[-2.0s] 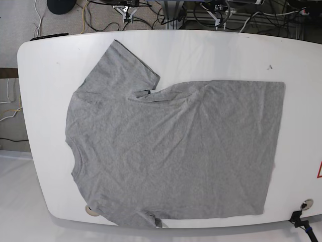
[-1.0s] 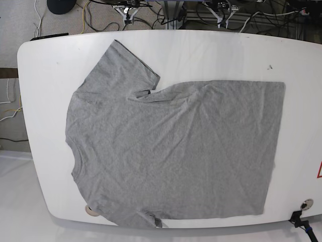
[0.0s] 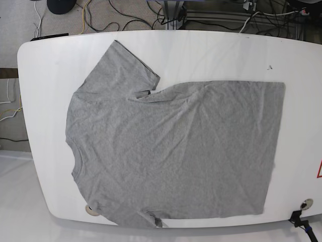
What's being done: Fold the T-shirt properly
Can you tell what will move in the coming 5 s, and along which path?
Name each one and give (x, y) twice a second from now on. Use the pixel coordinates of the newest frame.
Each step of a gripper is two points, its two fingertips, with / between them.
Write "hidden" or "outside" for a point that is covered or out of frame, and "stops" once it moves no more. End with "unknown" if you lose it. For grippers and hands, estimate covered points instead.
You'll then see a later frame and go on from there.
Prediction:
robot's left gripper: (231, 2)/(231, 2) (228, 6)/(228, 6) (257, 30)/(257, 30) (281, 61)/(281, 61) (287, 94)/(278, 94) (287, 97)/(277, 100) (291, 104)/(277, 108) (294, 96)/(279, 100) (297, 93)/(278, 98) (294, 83)/(278, 90) (287, 86)/(278, 91)
robot's right gripper: outside outside (101, 14)/(100, 14) (95, 51)/(95, 51) (90, 67)/(89, 67) (88, 67)/(87, 67) (87, 69)/(86, 69) (86, 65)/(85, 65) (84, 65)/(83, 65) stops

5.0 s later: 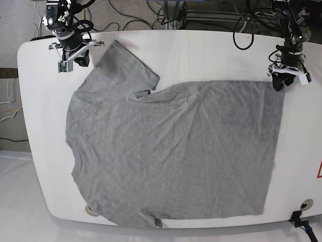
robot's left gripper: (287, 86)/(278, 91) (281, 89)/(274, 92) (273, 91)/(272, 91) (272, 91)/(271, 91) (271, 90)/(271, 90) (271, 91)/(271, 91) (270, 94)/(270, 94) (272, 95)/(272, 95) (270, 92)/(269, 92) (271, 97)/(269, 98) (272, 99)/(268, 100)
robot's right gripper: (84, 67)/(83, 67) (84, 68)/(83, 68) (83, 70)/(83, 70) (82, 68)/(82, 68) (80, 53)/(80, 53) (66, 61)/(66, 61) (60, 76)/(59, 76) (68, 79)/(60, 79) (81, 75)/(75, 74) (87, 82)/(81, 82) (89, 87)/(84, 87)

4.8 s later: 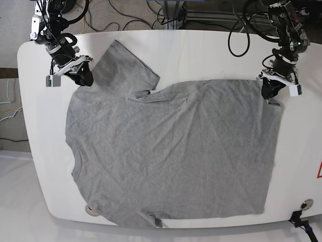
robot's left gripper: (270, 99)/(266, 100) (276, 99)/(272, 100) (276, 96)/(272, 97) (273, 89)/(269, 91) (285, 86)/(278, 91) (282, 90)/(276, 95) (270, 97)/(263, 101) (272, 97)/(272, 97) stops
robot's right gripper: (88, 88)/(84, 87) (89, 86)/(84, 86) (89, 85)/(85, 85) (92, 82)/(88, 81) (92, 83)/(88, 82) (92, 83)/(88, 82) (92, 83)/(88, 82) (91, 83)/(88, 82) (101, 70)/(89, 65) (115, 66)/(105, 61) (113, 73)/(109, 72)

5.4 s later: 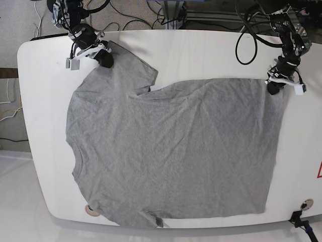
grey T-shirt: (168, 143) (164, 131) (161, 123) (160, 128) (159, 139) (160, 143) (160, 147) stops
robot's left gripper: (272, 94)/(272, 94) (268, 79)/(268, 79) (266, 67)/(266, 67) (268, 93)/(268, 93) (275, 123)/(275, 123) (272, 135)/(271, 135) (268, 144)/(268, 144) (268, 147)/(268, 147) (271, 146)/(266, 149) (285, 143)/(275, 147) (296, 121)/(285, 123)
robot's right gripper: (108, 66)/(108, 66) (101, 51)/(101, 51) (95, 36)/(95, 36) (86, 68)/(86, 68) (80, 100)/(80, 100) (87, 122)/(87, 122) (85, 133)/(85, 133) (87, 142)/(87, 142) (89, 142)/(89, 142) (86, 128)/(65, 130) (69, 101)/(48, 103)

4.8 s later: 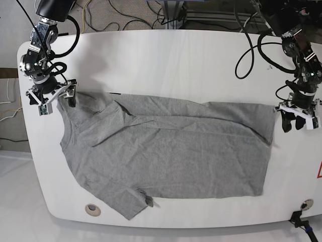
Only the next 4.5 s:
grey T-shirt: (160, 148) (160, 148) (160, 148) (160, 148) (161, 147) (161, 144) (162, 130) (162, 114) (163, 102) (163, 103)
robot's left gripper: (295, 129)/(285, 131) (294, 118)/(283, 119) (293, 117)/(283, 118) (281, 112)/(271, 113) (273, 113)/(272, 113) (273, 105)/(272, 105) (275, 89)/(274, 89) (275, 66)/(274, 66) (275, 55)/(274, 55) (277, 60)/(272, 59)
robot's right gripper: (70, 109)/(49, 111) (70, 98)/(50, 99) (70, 95)/(52, 96) (67, 95)/(55, 95) (63, 95)/(61, 95) (63, 92)/(62, 92) (65, 76)/(64, 76) (61, 53)/(60, 53) (66, 45)/(65, 45) (67, 48)/(61, 48)

